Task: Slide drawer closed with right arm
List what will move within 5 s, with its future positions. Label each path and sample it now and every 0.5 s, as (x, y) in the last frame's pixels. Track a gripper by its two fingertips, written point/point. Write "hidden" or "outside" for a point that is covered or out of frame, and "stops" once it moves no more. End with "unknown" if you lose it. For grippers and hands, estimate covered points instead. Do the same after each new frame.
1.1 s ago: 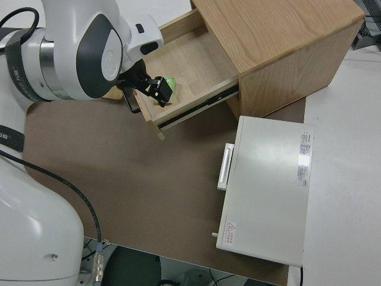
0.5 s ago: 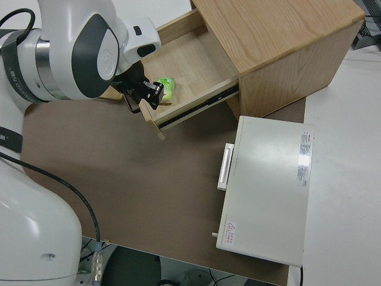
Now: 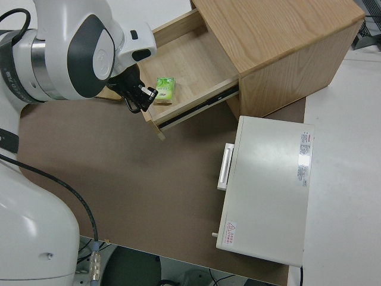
wooden drawer with black handle: (180, 70) (180, 70) (180, 70) (180, 70) (180, 70) (183, 69) (196, 62) (210, 55) (228, 46) (247, 36) (258, 31)
green tissue pack: (164, 91) (164, 91) (164, 91) (164, 91) (164, 91) (167, 89) (181, 82) (195, 74) hidden hidden hidden
robot's right gripper: (146, 109)/(142, 108) (116, 110)/(114, 109) (86, 116)/(85, 114) (88, 118)/(88, 117) (113, 115)/(113, 114) (128, 111)/(127, 110) (136, 106)/(135, 105) (161, 98)/(161, 97) (179, 90)/(179, 90) (199, 84)/(198, 84) (211, 80)/(211, 80)

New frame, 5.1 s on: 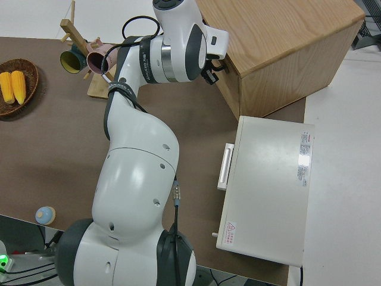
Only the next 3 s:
robot's right gripper: (211, 81)/(211, 80) (210, 79)/(210, 79) (182, 79)/(181, 77) (166, 89)/(153, 83) (161, 98)/(133, 91) (164, 104)/(132, 99) (162, 104)/(130, 100)

